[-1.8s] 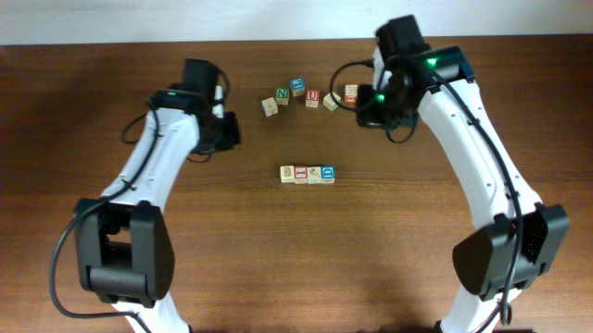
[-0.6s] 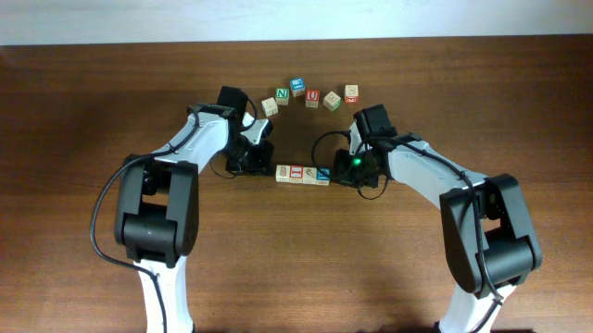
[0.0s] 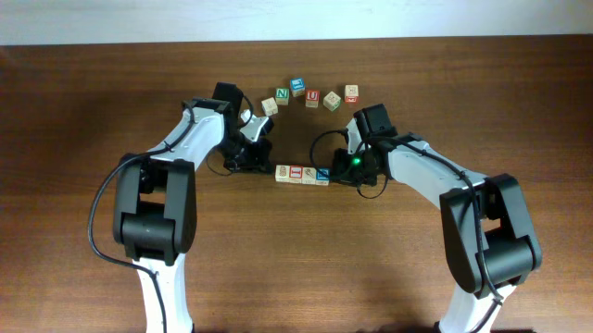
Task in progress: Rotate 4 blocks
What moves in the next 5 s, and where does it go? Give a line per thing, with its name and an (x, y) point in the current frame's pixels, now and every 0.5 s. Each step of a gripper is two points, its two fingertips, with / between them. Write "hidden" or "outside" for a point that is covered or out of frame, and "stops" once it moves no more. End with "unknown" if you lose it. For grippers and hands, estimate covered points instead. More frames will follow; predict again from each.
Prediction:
wooden block with red B: (283, 173) (282, 173) (283, 173) (283, 173) (280, 172) (275, 171) (269, 171) (266, 172) (268, 173) (268, 173) (260, 171)
wooden block with red and green faces: (296, 174) (296, 174) (296, 174) (296, 174) (293, 172) (287, 170) (279, 169) (274, 168) stops
pale wooden picture block: (309, 175) (309, 175) (310, 175) (310, 174) (306, 172) (300, 169) (291, 168) (283, 165) (279, 162) (279, 162) (289, 165)
wooden block with blue face: (322, 176) (322, 176) (323, 176) (323, 175) (320, 172) (313, 169) (303, 166) (293, 161) (285, 156) (293, 155) (348, 165)
robot's left gripper: (272, 171)/(272, 171) (275, 172)/(275, 172) (277, 172)/(277, 172) (277, 172)/(277, 172) (275, 172)/(275, 172) (271, 173)/(271, 173) (263, 176)/(263, 176) (260, 176)/(260, 176) (261, 180)/(261, 180) (260, 182)/(260, 182) (241, 177)/(241, 177)
robot's right gripper: (331, 177)/(331, 177) (331, 179)/(331, 179) (331, 179)/(332, 179) (331, 177)/(332, 177) (329, 174)/(329, 174) (322, 170)/(323, 170) (310, 165)/(311, 165) (303, 158)/(303, 158) (292, 153)/(292, 153) (285, 154)/(285, 154) (279, 163)/(282, 162)

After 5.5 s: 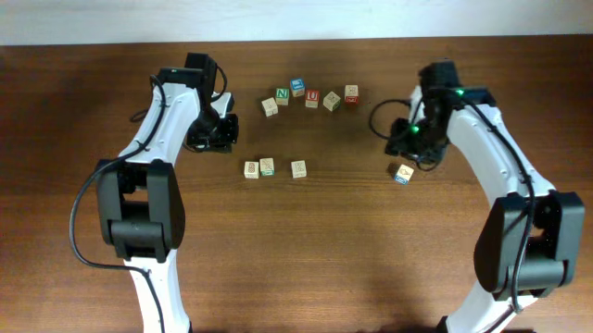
wooden block with red B: (251, 169) (251, 169) (251, 169) (269, 170) (287, 170) stops
wooden block with red and green faces: (267, 166) (267, 166) (267, 166) (284, 167) (301, 167) stops
pale wooden picture block: (298, 169) (298, 169) (298, 169) (306, 170) (314, 170) stops
wooden block with blue face: (404, 174) (388, 175) hidden hidden (332, 171) (327, 170) stops
robot's left gripper: (228, 150)/(231, 150) (236, 158)/(237, 157) (242, 166)/(242, 166) (282, 172)/(282, 172) (281, 172)/(281, 172) (281, 172)/(281, 172) (271, 169)/(274, 169) (233, 158)/(240, 157) stops
robot's right gripper: (386, 151)/(405, 156) (383, 172)/(395, 176) (321, 164)/(331, 165) (325, 166)/(335, 167) (325, 161)/(340, 161) (336, 169)/(339, 170) (328, 145)/(339, 145) (291, 145)/(293, 145) (295, 152)/(295, 152) (296, 155)/(296, 155) (336, 149)/(339, 149)

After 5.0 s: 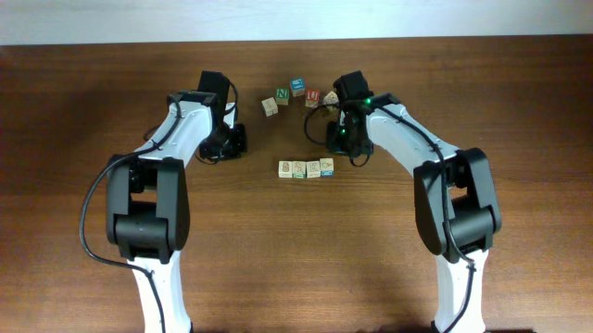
robot's left gripper: (234, 157)/(240, 156) (234, 157)/(240, 156) (251, 160)/(257, 159) (264, 165)/(267, 165) (272, 166)/(272, 166) (275, 165)/(275, 165) (278, 167)/(278, 167) (271, 169)/(271, 169) (281, 169)/(281, 169) (281, 169)/(281, 169) (275, 168)/(275, 168)
robot's right gripper: (336, 149)/(339, 149) (321, 156)/(324, 156) (338, 167)/(339, 167) (335, 168)/(335, 168) (348, 172)/(348, 172) (357, 157)/(357, 157) (348, 162)/(348, 162) (338, 168)/(338, 168) (338, 168)/(338, 168) (336, 173)/(336, 173) (329, 168)/(329, 168)

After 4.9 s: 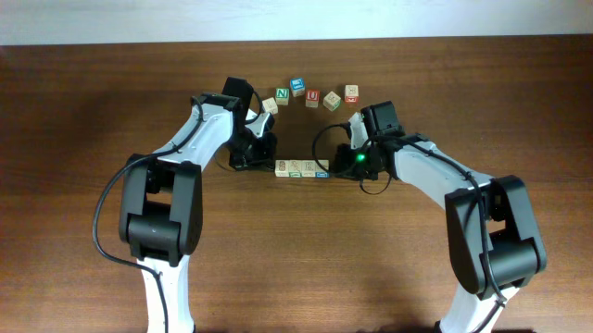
wooden block with red B: (282, 168) (276, 167) (271, 166) (269, 166) (282, 169) stops
wooden block with red and green faces: (295, 168) (289, 166) (283, 164) stops
pale wooden picture block: (309, 168) (302, 166) (295, 162) (288, 159) (284, 158) stops
wooden block with blue face: (322, 168) (315, 165) (308, 160) (299, 155) (285, 151) (280, 151) stops
robot's left gripper: (276, 168)/(276, 168) (272, 168)/(272, 168) (266, 168)/(266, 168) (261, 169)/(261, 169) (257, 171)/(257, 171) (225, 162)/(225, 162) (224, 147)/(224, 147) (156, 134)/(210, 124) stops
robot's right gripper: (330, 170)/(330, 170) (323, 165)/(323, 165) (315, 160)/(315, 160) (301, 152)/(302, 152) (284, 149)/(284, 149) (277, 148)/(278, 148) (276, 140)/(278, 139) (410, 179)/(465, 170) (462, 185)/(528, 180) (414, 205)/(462, 200) (414, 205)/(462, 200)

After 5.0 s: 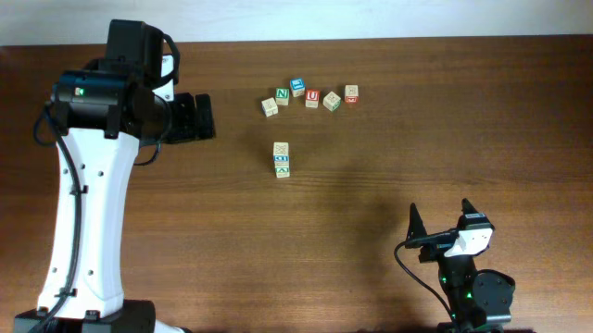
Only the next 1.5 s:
robot's left gripper: (153, 133)/(208, 123) (125, 187)/(185, 186) (140, 210)/(193, 210) (140, 209)/(193, 209)

